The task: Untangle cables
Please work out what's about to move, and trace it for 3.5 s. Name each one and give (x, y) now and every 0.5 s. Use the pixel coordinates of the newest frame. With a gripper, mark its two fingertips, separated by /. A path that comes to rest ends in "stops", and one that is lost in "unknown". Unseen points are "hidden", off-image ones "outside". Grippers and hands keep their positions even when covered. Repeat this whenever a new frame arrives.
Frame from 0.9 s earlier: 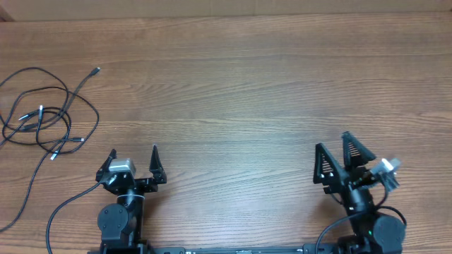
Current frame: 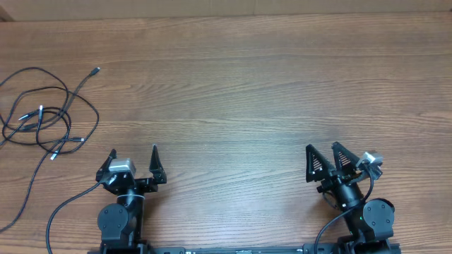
robot's right gripper: (310, 147)/(335, 144) (312, 149)/(350, 137) (321, 146)/(361, 138) stops

